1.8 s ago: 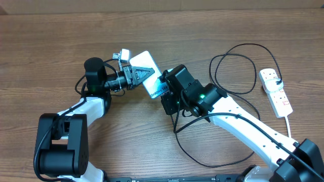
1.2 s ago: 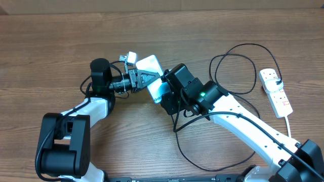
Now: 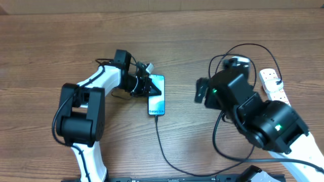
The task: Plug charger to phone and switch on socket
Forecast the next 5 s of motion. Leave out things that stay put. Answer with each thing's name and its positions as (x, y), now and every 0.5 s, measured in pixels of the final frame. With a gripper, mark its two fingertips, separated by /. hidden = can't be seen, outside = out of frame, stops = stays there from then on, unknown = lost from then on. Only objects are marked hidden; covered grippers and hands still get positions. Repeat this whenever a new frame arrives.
robot's left gripper: (157, 92)/(157, 92) (153, 95)/(155, 95) (152, 95)/(157, 93) (147, 95)/(161, 90) (142, 94)/(160, 88) (130, 94)/(150, 87) (70, 83)/(102, 71) (42, 119)/(76, 100) (43, 122)/(78, 104) (44, 125)/(78, 106) (36, 139)/(70, 121)
robot's right gripper: (202, 84)/(232, 89) (255, 62)/(277, 82) (274, 72)/(290, 94) (274, 72)/(290, 94) (274, 72)/(290, 94) (275, 72)/(289, 90) (289, 90)/(289, 90) (283, 96)/(283, 96) (281, 92)/(281, 92) (280, 92)/(280, 92) (295, 80)/(295, 80)

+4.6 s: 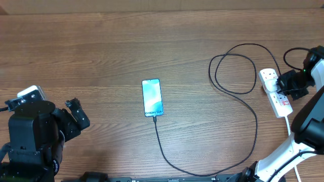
robot's left gripper: (44, 125)/(78, 107) (31, 154)/(66, 135) outside/(62, 173) outside/(64, 173) stops
robot's right gripper: (279, 93)/(279, 93) (311, 67)/(311, 67) outside outside outside outside outside outside outside outside outside

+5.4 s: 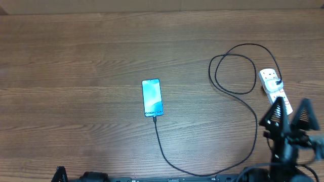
robot's left gripper: outside/(64, 173) outside/(64, 173) outside/(65, 173) outside/(64, 173) outside/(64, 173) outside/(64, 173) outside/(64, 173) outside/(64, 173) outside/(64, 173) outside/(72, 174) (62, 144)/(91, 134)
robot's right gripper: (279, 96)/(302, 99) (273, 94)/(284, 104) (264, 98)/(275, 111) (267, 97)/(278, 109) (272, 96)/(282, 107) (256, 98)/(278, 107) stops

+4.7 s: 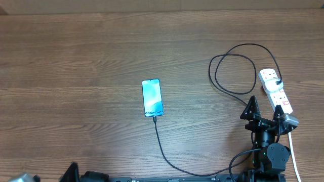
robot's left gripper: (43, 181)/(76, 169) (77, 129)/(104, 121) (95, 116)/(119, 116) (97, 109)/(121, 112) (96, 106)/(121, 110) stops

